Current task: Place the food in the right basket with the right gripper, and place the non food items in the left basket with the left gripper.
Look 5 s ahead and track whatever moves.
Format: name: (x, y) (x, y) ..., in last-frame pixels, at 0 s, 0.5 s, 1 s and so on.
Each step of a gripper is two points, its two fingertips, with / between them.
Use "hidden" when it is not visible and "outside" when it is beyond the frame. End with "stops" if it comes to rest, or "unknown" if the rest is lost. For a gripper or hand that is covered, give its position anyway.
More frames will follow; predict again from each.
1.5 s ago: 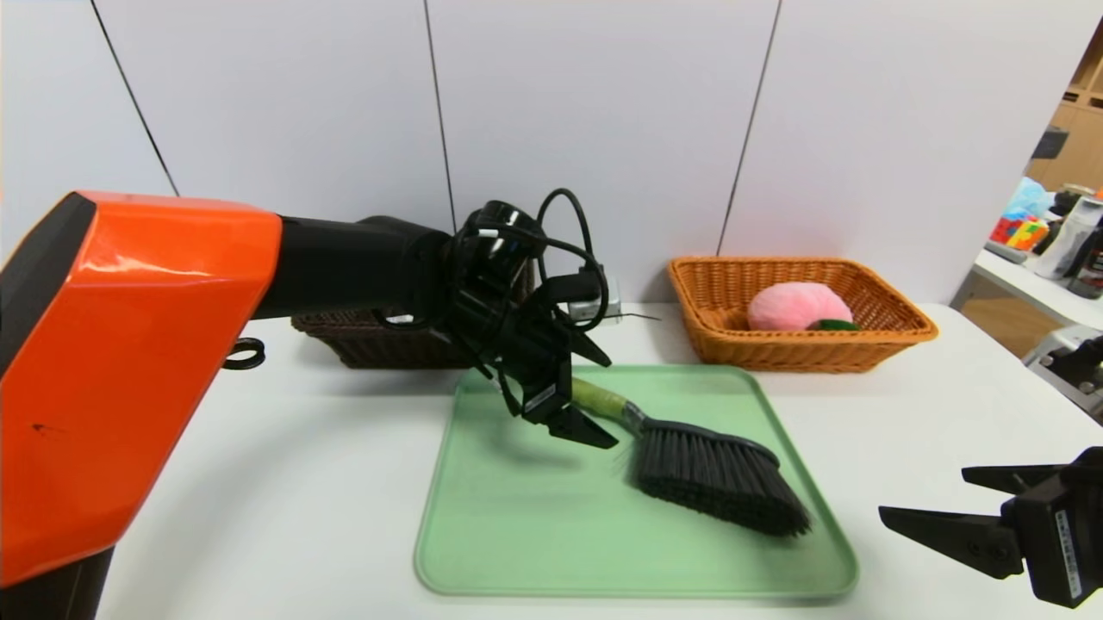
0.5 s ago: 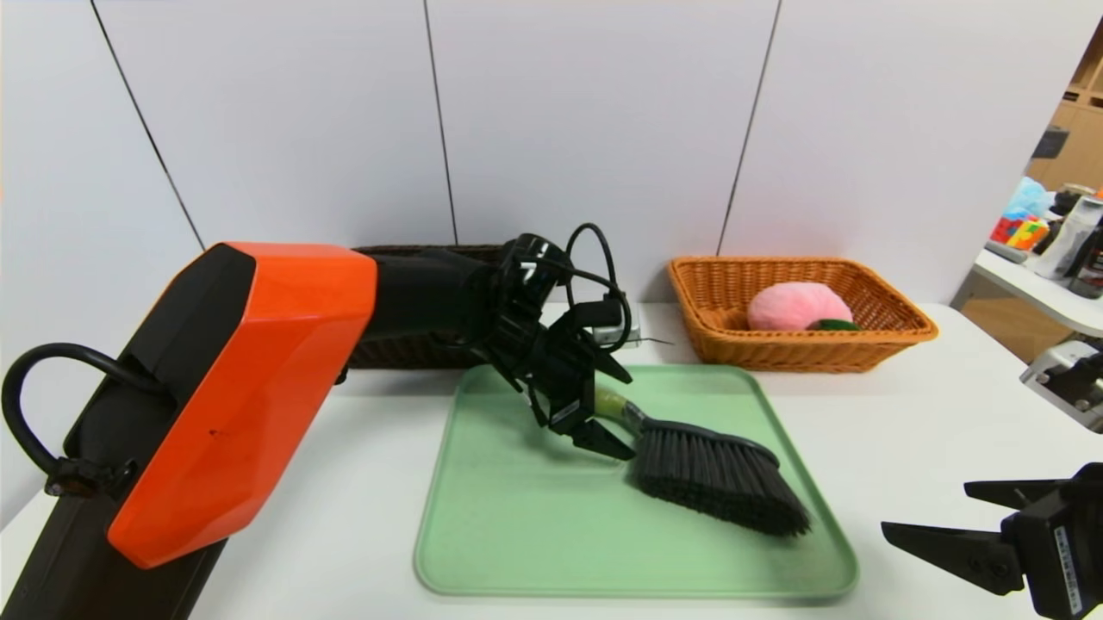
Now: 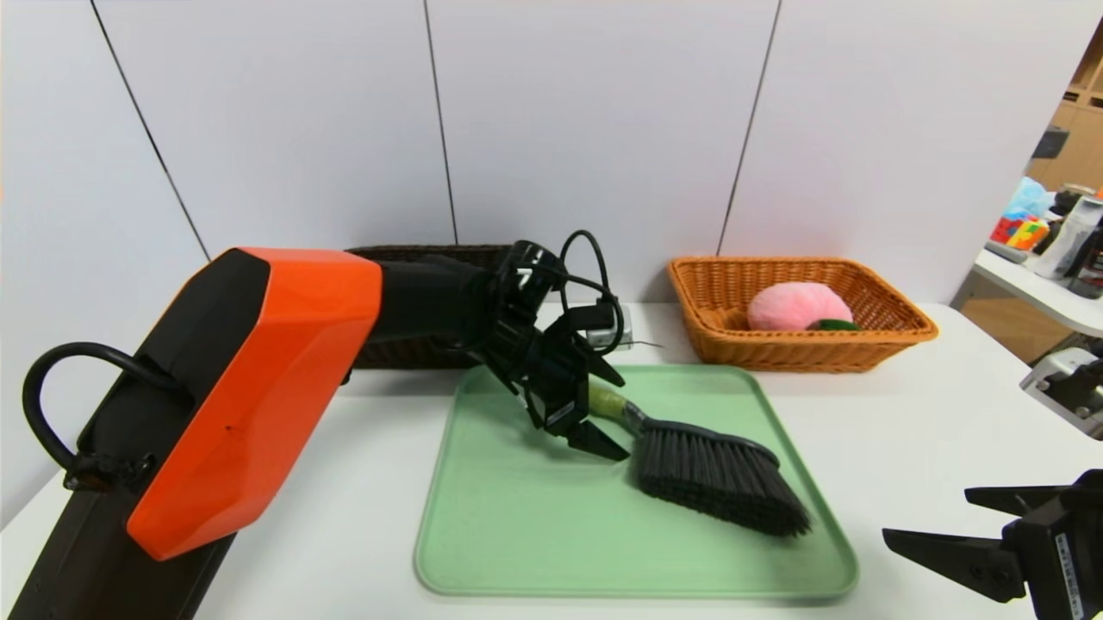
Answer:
hand brush with green handle: (688, 458) (688, 458) (688, 458) (687, 458) (685, 461) (686, 430) (679, 423) (677, 420) (677, 419) (673, 412) (669, 420)
left gripper: (627, 456)/(624, 382) (622, 452)/(617, 380) (618, 447)/(611, 377) (617, 445)/(610, 379) (617, 434)/(613, 388) (617, 417)/(615, 394) (615, 410)/(615, 391) (614, 404)/(615, 387) (614, 401)/(615, 382) stops

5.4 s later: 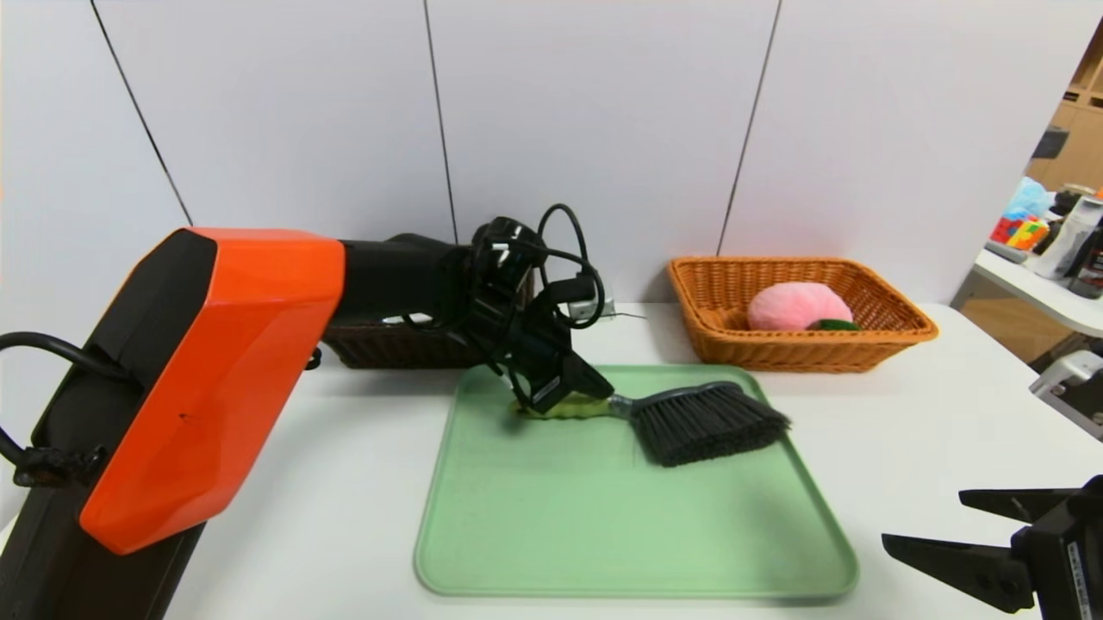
left gripper: (610, 394)/(614, 389) (617, 407)/(610, 363) (615, 415)/(603, 353) (614, 441)/(600, 371) (601, 447)/(586, 376) (596, 447)/(579, 378) (593, 446)/(575, 379) (594, 445)/(575, 379) (594, 445)/(575, 379) (591, 433)/(578, 386) (588, 424)/(580, 392)

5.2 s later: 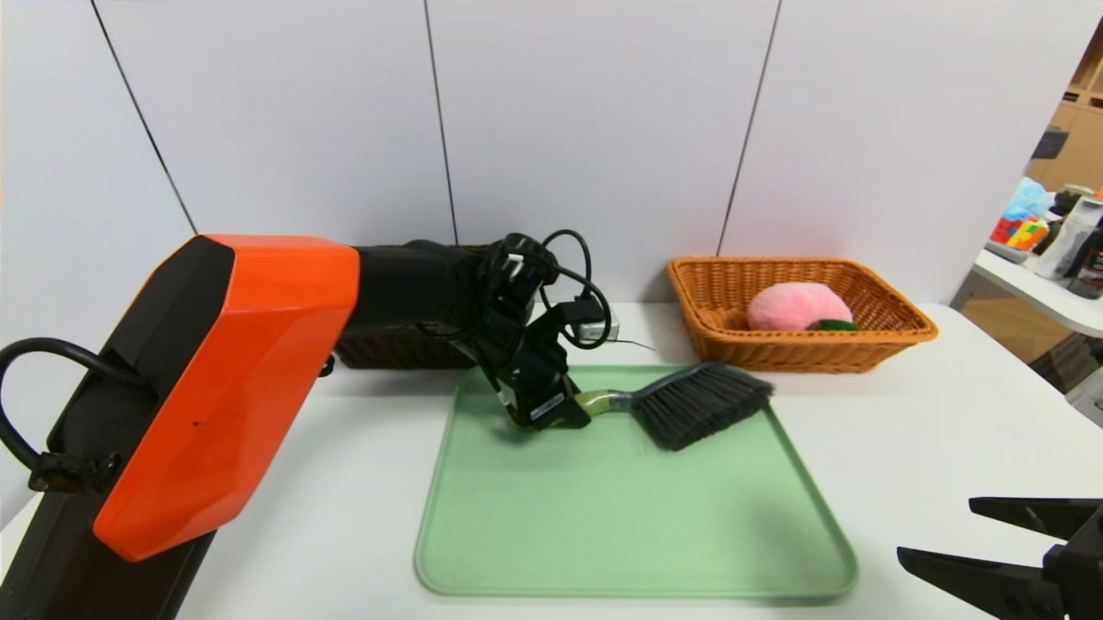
hand brush with green handle: (660, 405) (656, 399) (642, 385) (627, 362) (617, 329) (551, 301) (485, 274) (425, 249) (436, 259) stops
left gripper: (588, 422)/(581, 394) (584, 405)/(576, 378) (575, 382)/(567, 354) (563, 354)/(554, 327) (543, 322)/(533, 300) (480, 300)/(471, 277) (417, 277)/(409, 255) (359, 257)/(352, 235) (369, 269)/(361, 245) (366, 267)/(359, 245) (369, 276)/(362, 252)
right gripper: (898, 553)/(969, 503) (900, 557)/(972, 505) (903, 558)/(972, 505) (901, 559)/(968, 505) (900, 556)/(967, 501) (904, 567)/(971, 511) (908, 579)/(975, 520) (912, 590)/(979, 529) (916, 600)/(984, 539) stops

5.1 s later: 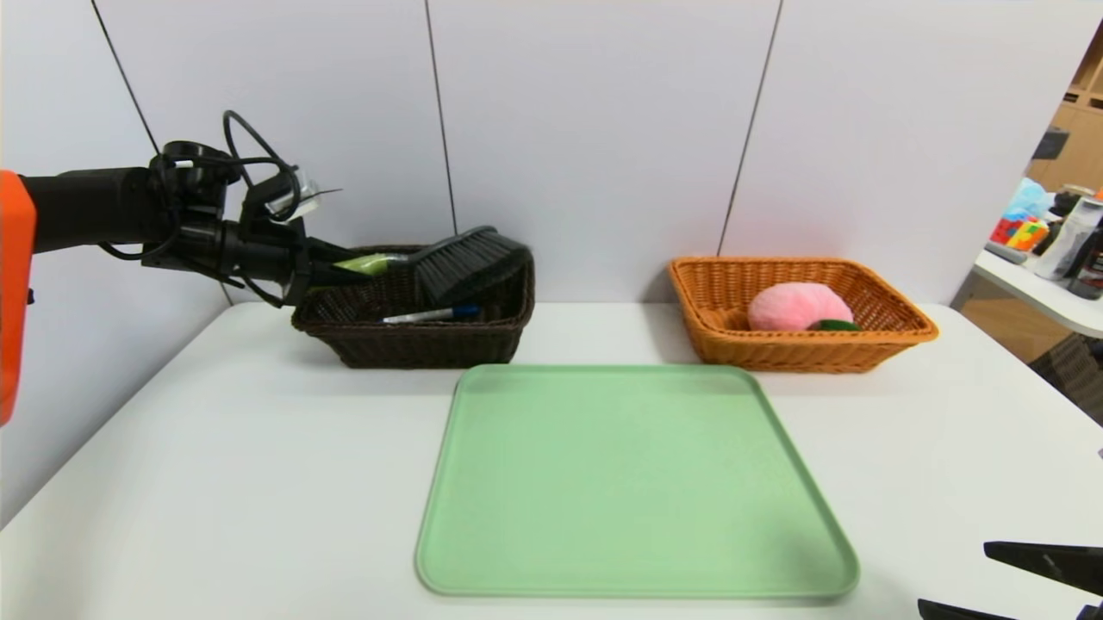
hand brush with green handle: (431, 267) (437, 270) (441, 271) (438, 266) (426, 284) (420, 298) stops
left gripper: (370, 279)/(364, 255) (378, 282)/(371, 258) (384, 283)/(375, 259) (381, 278)/(372, 255) (377, 283)/(370, 251) (373, 271)/(363, 231) (336, 238)/(331, 217) (251, 235)/(251, 229) (153, 273)/(153, 267) (108, 326)/(108, 318) (97, 399)/(97, 390)
right gripper: (917, 604)/(984, 548) (918, 602)/(985, 546) (919, 601)/(986, 544) (919, 601)/(986, 544) (920, 598)/(987, 542) (919, 595)/(986, 539) (924, 587)/(990, 528) (957, 573)/(1019, 507) (1030, 544)/(1072, 478) (1093, 515)/(1101, 456) outside

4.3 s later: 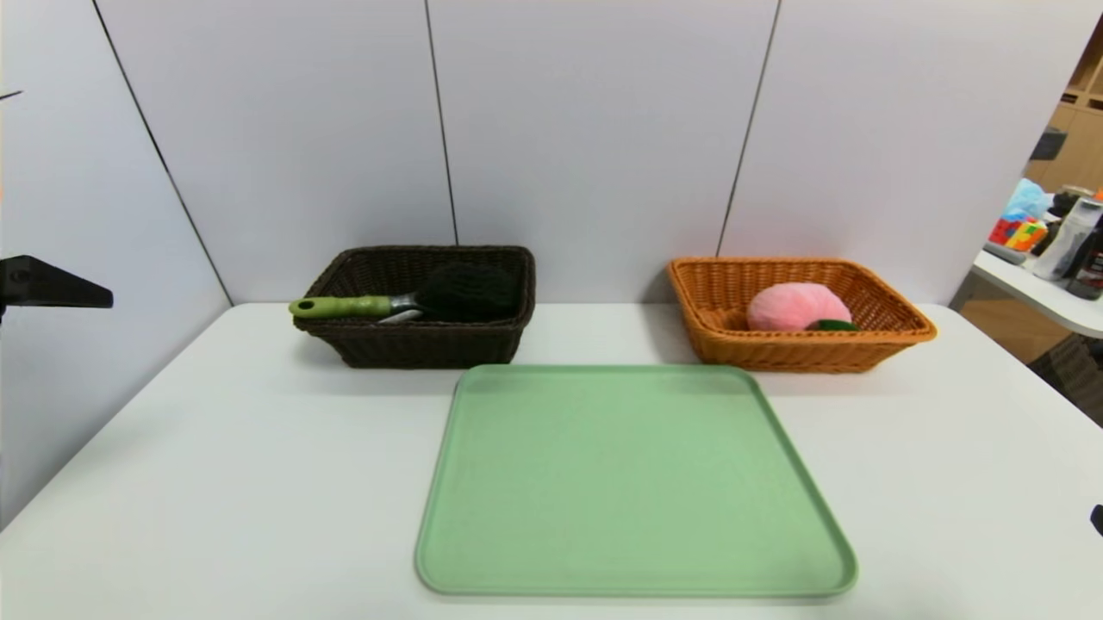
left gripper: (112, 301)/(112, 294) (101, 374)/(100, 366) (90, 447)/(89, 438) (88, 515)/(87, 505) (68, 578)/(67, 568) (28, 617)/(26, 606) outside outside outside outside outside

